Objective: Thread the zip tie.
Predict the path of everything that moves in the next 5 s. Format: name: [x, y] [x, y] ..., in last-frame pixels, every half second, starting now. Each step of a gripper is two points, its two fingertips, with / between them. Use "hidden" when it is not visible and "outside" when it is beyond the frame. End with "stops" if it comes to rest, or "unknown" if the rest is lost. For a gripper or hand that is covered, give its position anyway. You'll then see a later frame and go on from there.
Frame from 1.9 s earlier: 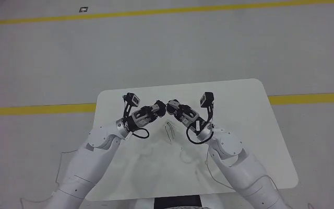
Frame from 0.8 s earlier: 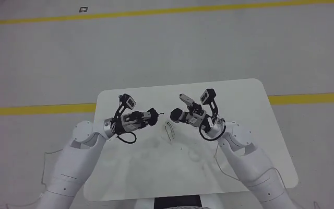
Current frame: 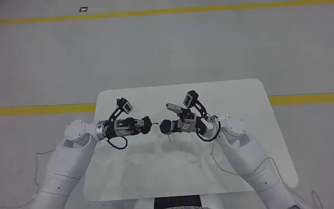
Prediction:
black zip tie: [147, 125] [147, 126] [147, 126] [147, 126] [147, 126] [147, 126] [147, 126] [147, 125] [149, 123] [150, 120] [150, 118]
robot's left gripper: [150, 121]/[150, 120] [149, 122]/[149, 122] [149, 122]/[149, 122] [149, 122]/[149, 122] [149, 122]/[149, 122] [149, 122]/[149, 122] [149, 122]/[149, 122] [149, 122]/[149, 122] [152, 127]/[144, 113] [151, 128]/[142, 111] [152, 126]/[142, 109]
robot's right gripper: [168, 101]/[159, 125] [162, 107]/[154, 130] [152, 119]/[151, 123] [155, 119]/[154, 122] [154, 122]/[154, 122] [155, 121]/[154, 124] [154, 123]/[154, 123] [154, 123]/[154, 123] [156, 119]/[156, 120] [158, 116]/[158, 117] [157, 113]/[157, 113]

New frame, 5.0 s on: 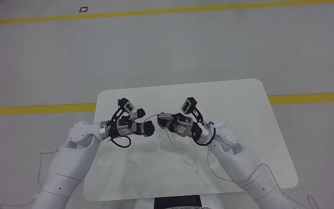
black zip tie: [150, 118] [149, 119] [149, 120] [149, 121] [149, 123] [148, 124] [147, 125] [146, 126] [145, 126] [144, 123] [137, 118]
robot's left gripper: [152, 126]/[142, 109] [155, 126]/[143, 108] [155, 120]/[151, 114] [153, 118]/[153, 118] [155, 120]/[153, 116] [154, 120]/[153, 117] [155, 121]/[154, 119] [154, 121]/[154, 121] [151, 120]/[151, 120] [150, 120]/[150, 120] [143, 111]/[143, 111]
robot's right gripper: [157, 113]/[156, 113] [154, 114]/[153, 115] [156, 117]/[156, 118] [157, 120]/[157, 120] [156, 121]/[156, 122] [155, 123]/[155, 123] [155, 123]/[155, 124] [154, 124]/[154, 124] [159, 113]/[157, 126] [167, 105]/[162, 125] [167, 105]/[162, 125]

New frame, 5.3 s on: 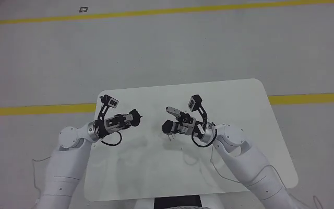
black zip tie: [133, 119] [126, 113] [124, 112] stops
robot's left gripper: [139, 112]/[139, 112] [132, 106]/[132, 106] [129, 103]/[129, 103] stops
robot's right gripper: [167, 105]/[162, 125] [167, 105]/[162, 125] [166, 105]/[162, 124] [148, 130]/[171, 129] [147, 133]/[171, 127] [147, 131]/[171, 122] [150, 133]/[174, 120] [149, 134]/[172, 120] [159, 129]/[166, 126] [162, 131]/[166, 129] [163, 131]/[166, 130]

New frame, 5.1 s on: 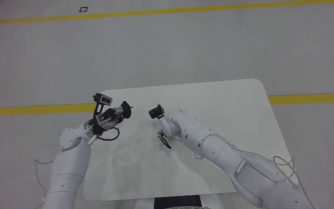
black zip tie: [124, 111] [124, 111] [124, 111] [124, 111] [124, 111] [125, 111] [130, 109] [136, 106] [142, 105] [141, 104] [147, 107]
black zip tie: hidden hidden hidden [166, 130] [160, 125] [162, 110] [161, 100] [158, 92] [154, 87] [155, 83] [159, 86]
robot's left gripper: [129, 103]/[129, 103] [129, 103]/[129, 103] [129, 103]/[129, 103] [129, 103]/[129, 103] [129, 103]/[129, 103] [129, 103]/[129, 103] [138, 99]/[138, 99] [140, 98]/[139, 97] [147, 96]/[146, 96] [146, 96]/[146, 95] [151, 99]/[151, 99]
robot's right gripper: [164, 131]/[166, 130] [163, 132]/[166, 131] [165, 131]/[165, 131] [166, 126]/[166, 126] [159, 119]/[159, 119] [159, 111]/[160, 111] [163, 84]/[164, 84] [162, 83]/[162, 83] [155, 82]/[155, 82] [155, 78]/[155, 78] [159, 82]/[159, 82]

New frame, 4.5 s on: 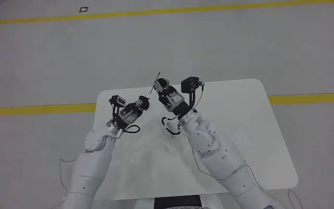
black zip tie: [155, 83] [159, 86] [159, 87] [157, 91] stops
robot's right gripper: [155, 78]/[155, 78] [159, 82]/[159, 82] [158, 83]/[158, 83] [156, 87]/[156, 87] stops

